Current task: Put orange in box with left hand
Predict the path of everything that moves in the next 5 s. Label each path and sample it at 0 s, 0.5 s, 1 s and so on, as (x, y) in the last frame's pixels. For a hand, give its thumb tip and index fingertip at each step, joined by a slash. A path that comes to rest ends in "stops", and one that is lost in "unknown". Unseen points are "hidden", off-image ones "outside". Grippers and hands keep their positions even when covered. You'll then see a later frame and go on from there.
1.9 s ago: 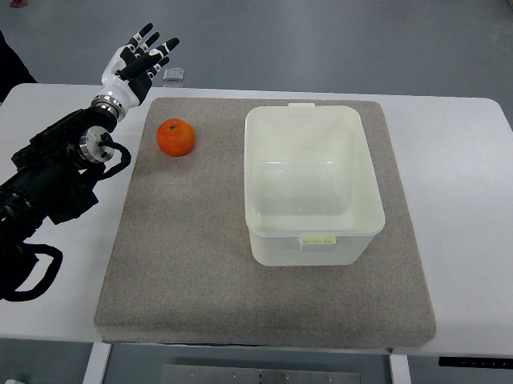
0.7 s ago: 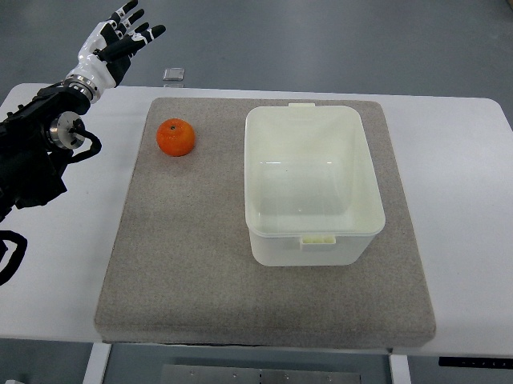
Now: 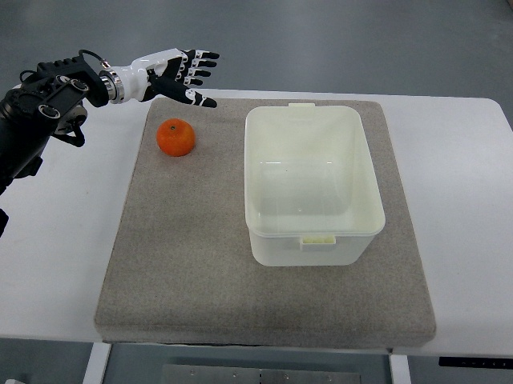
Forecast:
orange: (176, 138) (176, 138) (176, 138) (176, 138) (174, 139) (167, 142) (167, 137) (178, 125) (194, 100) (239, 79) (279, 105)
black and white robot hand: (216, 105)/(218, 56) (200, 143)/(235, 95) (181, 150)/(222, 108) (159, 161)/(204, 125) (156, 163)/(199, 131) (156, 161)/(190, 140) (158, 157)/(191, 134) (172, 146)/(201, 119) (191, 122)/(218, 91) (233, 104)/(265, 71) (268, 130)/(308, 102)

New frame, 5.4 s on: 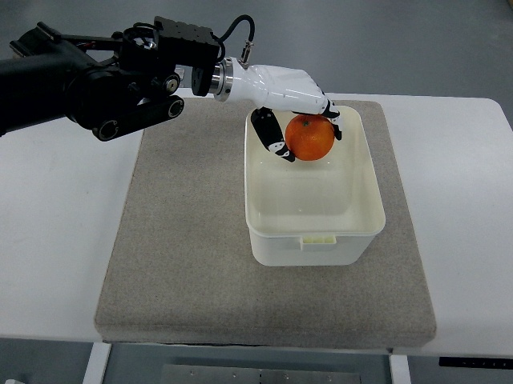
orange: (309, 137) (313, 171) (315, 178) (318, 178) (321, 178) (324, 168) stops
black and white robot hand: (293, 160)/(340, 138) (296, 192)/(343, 176) (297, 200)/(345, 183) (293, 197)/(355, 172) (289, 194)/(364, 161) (267, 123)/(340, 74) (198, 79)/(247, 19) (187, 72)/(196, 10) (187, 67)/(161, 11) (163, 48)/(126, 13) (145, 41)/(111, 18)

